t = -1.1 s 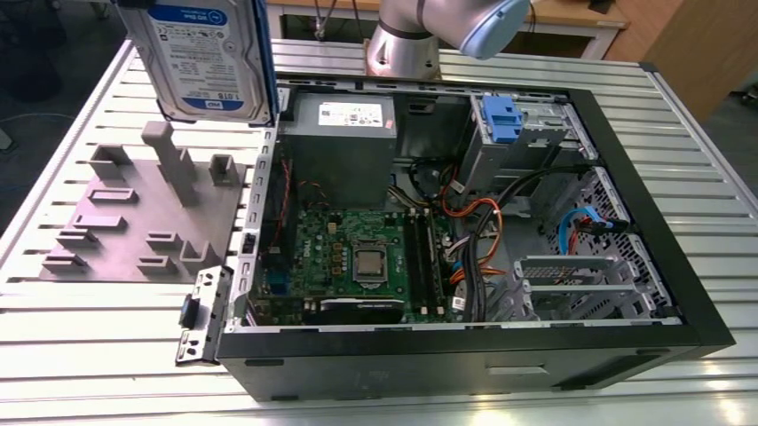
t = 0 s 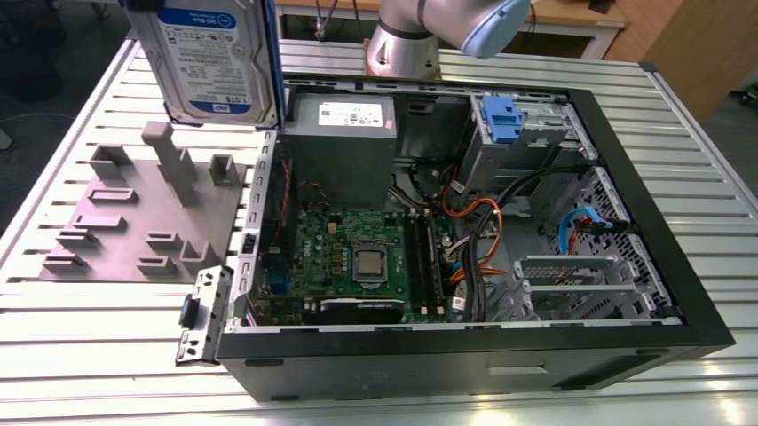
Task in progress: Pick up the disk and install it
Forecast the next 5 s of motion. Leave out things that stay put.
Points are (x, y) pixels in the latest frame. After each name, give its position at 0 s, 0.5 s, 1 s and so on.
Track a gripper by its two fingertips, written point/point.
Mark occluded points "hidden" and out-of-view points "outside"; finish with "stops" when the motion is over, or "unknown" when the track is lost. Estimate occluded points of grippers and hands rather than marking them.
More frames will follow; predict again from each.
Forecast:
hard disk in blue caddy: (211, 56) (213, 56) (216, 57) (218, 58) (221, 59) (223, 60) (225, 60) (228, 61) (231, 61) (234, 61) (237, 61)
gripper: outside/(152, 6) outside/(155, 7) outside/(162, 9) outside/(164, 9) outside/(164, 10) outside/(165, 10) outside/(171, 10) outside/(179, 12) stops

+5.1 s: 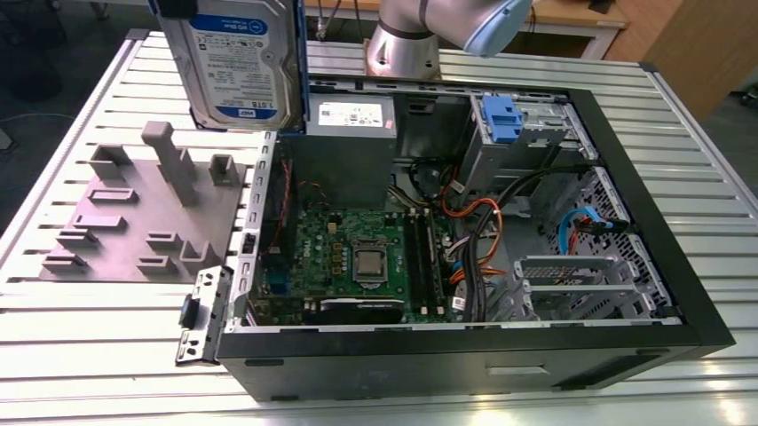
hard disk in blue caddy: (238, 62) (240, 62) (242, 62) (244, 62) (246, 63) (248, 63) (250, 63) (252, 63) (254, 63) stops
gripper: outside/(185, 12) outside/(189, 12) outside/(190, 12) outside/(192, 13) outside/(195, 13) outside/(198, 13) outside/(200, 13) outside/(202, 13) outside/(205, 14) outside/(208, 14) outside/(211, 14)

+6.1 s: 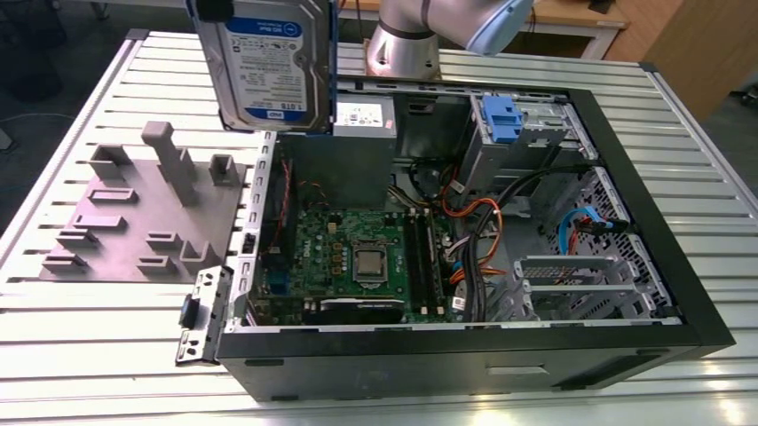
hard disk in blue caddy: (268, 64) (270, 64) (273, 65) (276, 66) (278, 66) (282, 66) (285, 66) (289, 66) (296, 67) (303, 67) (321, 68)
gripper: outside/(222, 15) outside/(225, 17) (236, 1)/(227, 17) (238, 1)/(230, 18) (240, 1)/(233, 18) (243, 2)/(235, 19) (246, 2)/(239, 19) (250, 3)/(243, 20) (255, 4)/(248, 20) (267, 5)/(260, 22) (285, 7)/(280, 24)

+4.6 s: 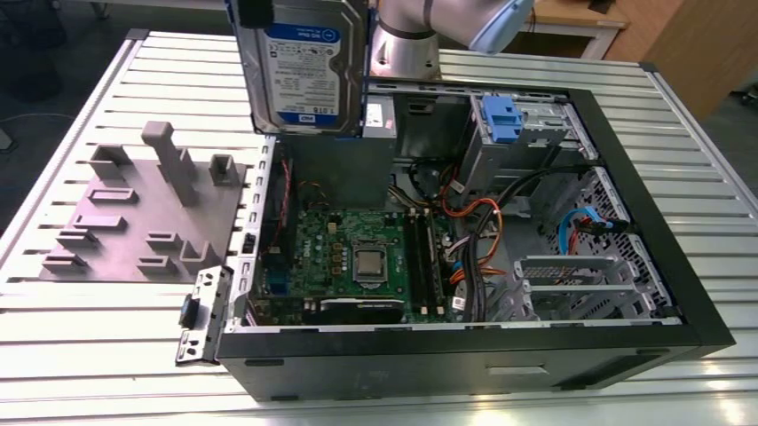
hard disk in blue caddy: (304, 67) (325, 68) (347, 69) (370, 70) (389, 71) (401, 72) stops
gripper: (270, 5)/(263, 22) (290, 8)/(285, 25) (314, 10)/(310, 27) (337, 13)/(335, 30) (356, 16)/(355, 32) (368, 17)/(367, 34) (369, 20)/(368, 37) stops

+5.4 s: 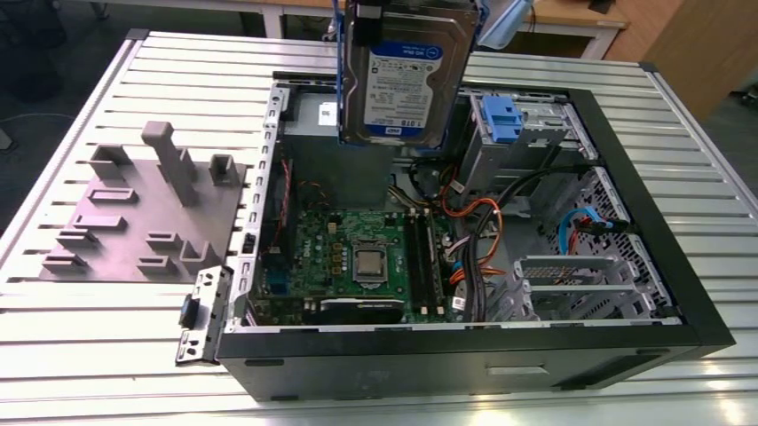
hard disk in blue caddy: (405, 77) (405, 77) (406, 78) (407, 80) (407, 82) (407, 84) (407, 85) (407, 85) (409, 88) (411, 91) (414, 94)
gripper: (369, 24)/(368, 41) (369, 24)/(368, 41) (369, 26)/(369, 43) (369, 29)/(369, 46) (370, 31)/(369, 49) (370, 33)/(369, 51) (370, 34)/(369, 52) (370, 34)/(369, 52) (370, 34)/(369, 52) (370, 40)/(369, 59) (370, 47)/(370, 67)

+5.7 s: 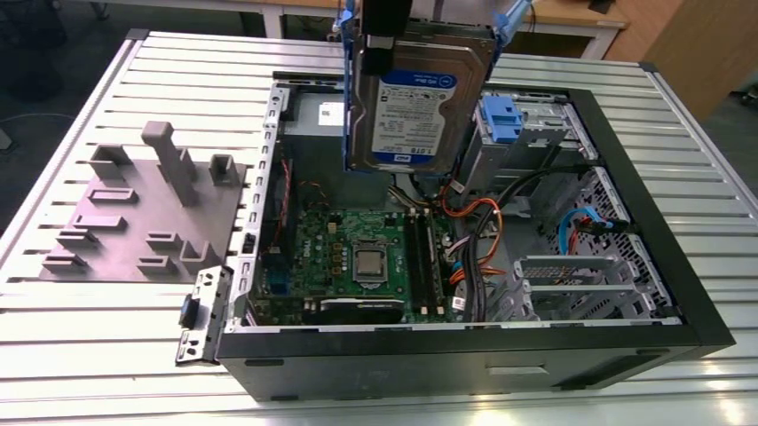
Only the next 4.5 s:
hard disk in blue caddy: (417, 98) (427, 99) (433, 100) (436, 101) (436, 104) (443, 105) (449, 107) (451, 109) (457, 112) (461, 114)
gripper: (381, 50)/(381, 70) (391, 51)/(392, 71) (397, 52)/(397, 72) (397, 53)/(398, 72) (398, 56)/(399, 76) (404, 58)/(405, 78) (411, 59)/(413, 79) (411, 62)/(413, 83) (415, 65)/(417, 85) (423, 67)/(425, 87)

